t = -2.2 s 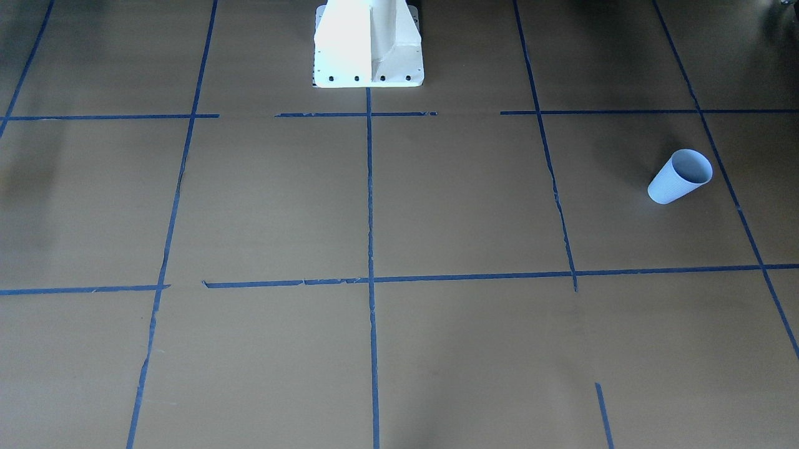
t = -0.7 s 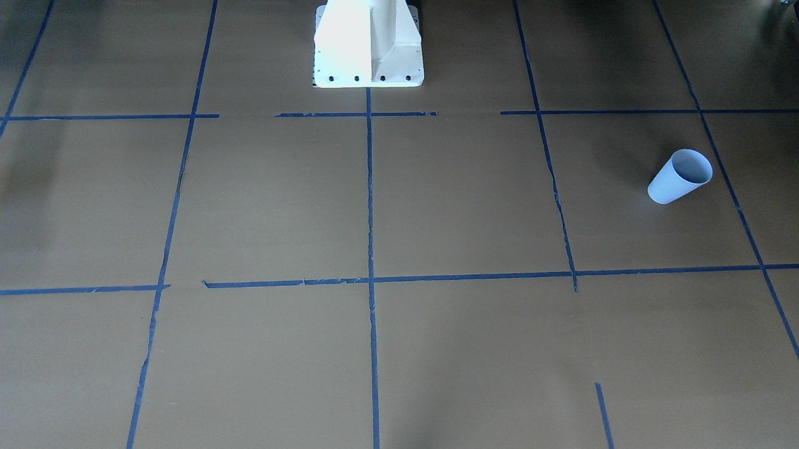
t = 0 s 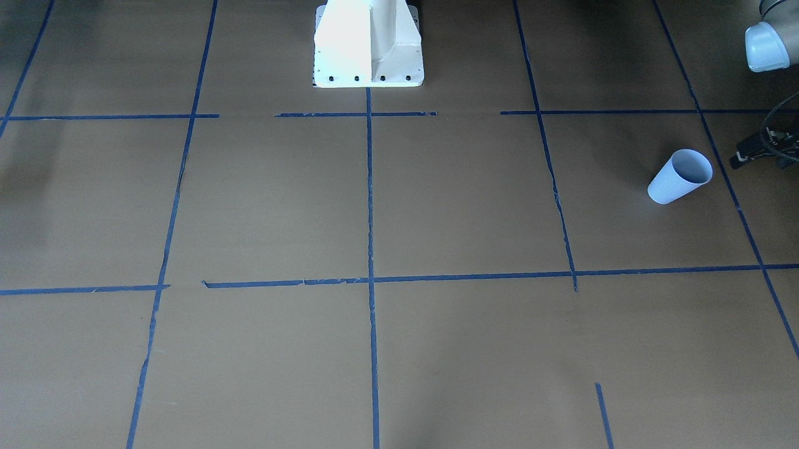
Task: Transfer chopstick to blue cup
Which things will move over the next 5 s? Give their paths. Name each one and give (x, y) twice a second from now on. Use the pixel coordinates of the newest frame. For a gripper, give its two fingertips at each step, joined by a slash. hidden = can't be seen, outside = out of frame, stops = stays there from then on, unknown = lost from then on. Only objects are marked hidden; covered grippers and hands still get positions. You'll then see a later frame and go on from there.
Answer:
blue cup: (680, 176) (680, 176) (681, 176) (680, 175) (644, 188) (516, 190) (397, 189) (380, 194) (372, 195) stops
robot's left gripper: (777, 164)/(735, 164) (750, 165)/(707, 163) (728, 167)/(689, 164) (704, 171)/(697, 170) (668, 185)/(666, 185) (519, 180)/(516, 181) (411, 185)/(409, 185) (393, 187)/(390, 187) (393, 186)/(388, 187) (401, 178)/(366, 180) (458, 193)/(412, 197)

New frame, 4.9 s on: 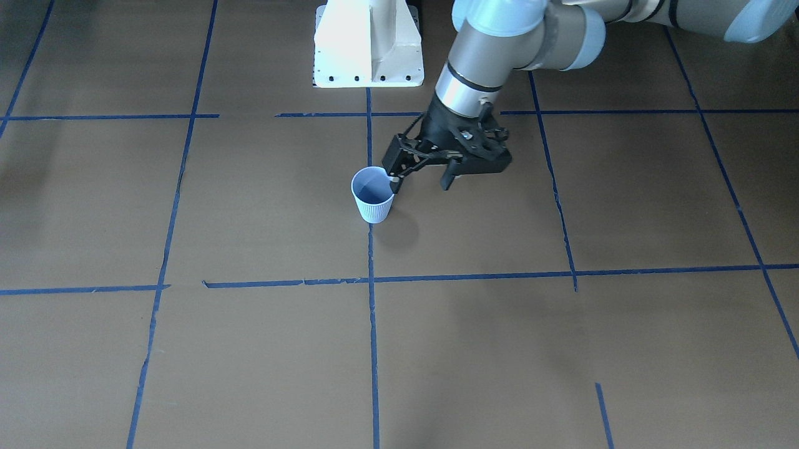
robot's left gripper: (441, 186)/(395, 189) (475, 201)/(429, 206) (491, 207)/(446, 214) (493, 206)/(449, 213) (491, 205)/(448, 212) (491, 205)/(448, 212) (496, 204)/(452, 212) (498, 204)/(455, 212) (498, 206)/(454, 213) (497, 202)/(453, 208) (496, 199)/(451, 204)

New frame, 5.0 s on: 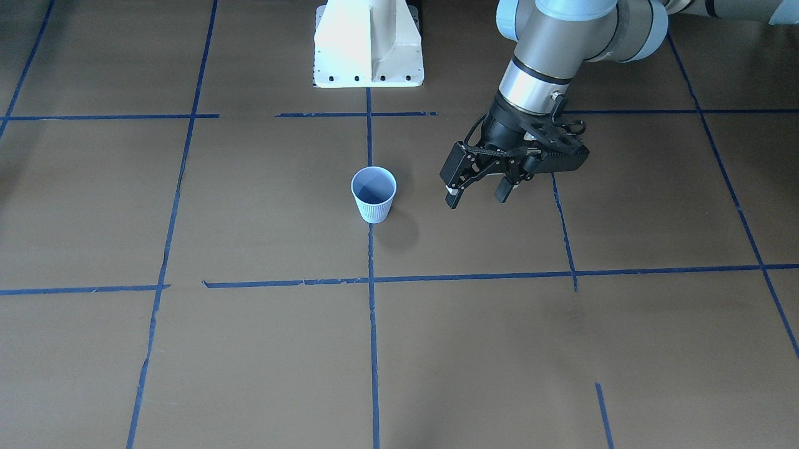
pink chopstick: hidden hidden hidden hidden hidden hidden (257, 142) (286, 150) (331, 161) (361, 167) (367, 165)
robot's left gripper: (496, 199)/(451, 204) (495, 196)/(450, 200) (500, 191)/(455, 194) (501, 189)/(457, 192) (502, 190)/(457, 194) (501, 191)/(457, 194) (504, 192)/(459, 196) (508, 194)/(464, 198) (510, 194)/(466, 198) (512, 195)/(469, 200) (568, 213)/(520, 215)
robot's right gripper: outside outside outside outside outside outside (143, 105)/(139, 107) (297, 96)/(293, 98) (330, 115)/(325, 117) (350, 136)/(344, 137) (323, 137)/(285, 147)

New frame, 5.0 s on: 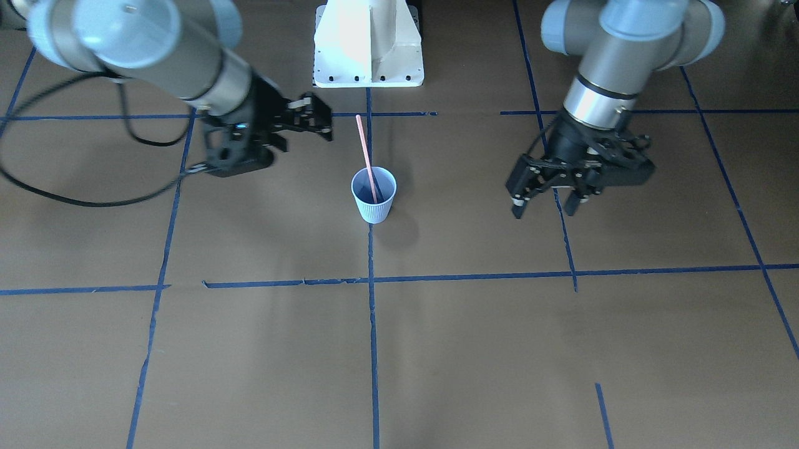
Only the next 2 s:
robot's left gripper: (567, 213)/(519, 215) (712, 232)/(656, 227) outside/(795, 227) outside outside
robot's right gripper: (325, 137)/(288, 146) (130, 200)/(80, 206) outside outside outside

